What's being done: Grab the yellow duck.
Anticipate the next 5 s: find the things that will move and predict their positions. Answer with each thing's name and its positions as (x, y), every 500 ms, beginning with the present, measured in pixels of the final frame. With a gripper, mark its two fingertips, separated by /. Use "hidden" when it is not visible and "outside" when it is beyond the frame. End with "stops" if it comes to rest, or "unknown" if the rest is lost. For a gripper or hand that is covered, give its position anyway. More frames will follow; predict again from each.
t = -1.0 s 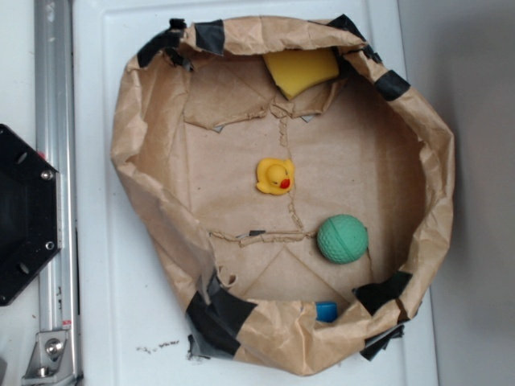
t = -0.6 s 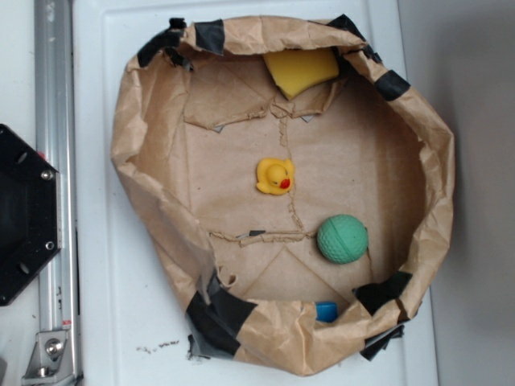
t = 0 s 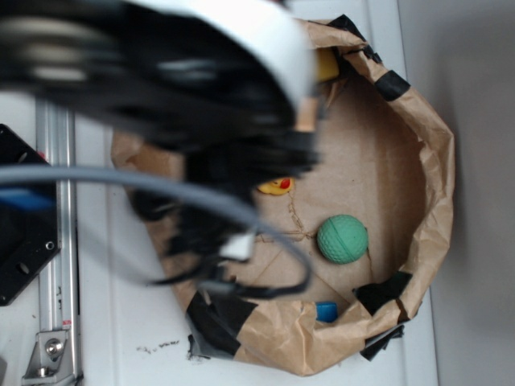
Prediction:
yellow rubber duck: (275, 176) (275, 176) (275, 176) (297, 179) (331, 179) (331, 179) (331, 179) hidden hidden hidden (336, 164)
green ball: (343, 239) (343, 239) (343, 239) (343, 239) (343, 239) (343, 239) (343, 239) (345, 246) (348, 245) (348, 234) (345, 225)
black robot gripper: (225, 225)/(253, 137) (280, 188)/(307, 123) (272, 173)/(302, 129) (274, 182)/(305, 147) (314, 173)/(342, 137) (255, 192)/(280, 138) (278, 165)/(294, 105) (323, 210)/(336, 148) (338, 221)/(350, 165) (336, 201)/(342, 162) (330, 185)/(334, 150)

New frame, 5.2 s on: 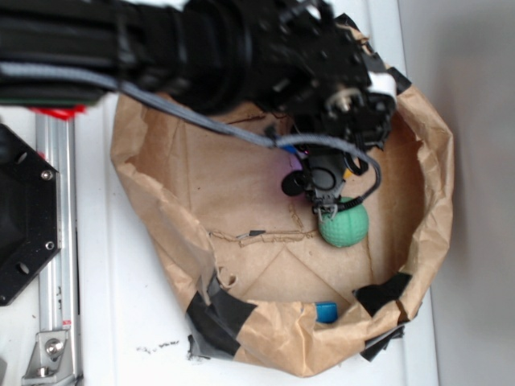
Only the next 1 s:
yellow rubber duck: (336, 164) (318, 150) (307, 142)
green ball: (343, 222) (344, 233) (345, 240)
black robot gripper: (327, 179)/(332, 145) (303, 167)/(308, 132) (288, 161)/(295, 125)

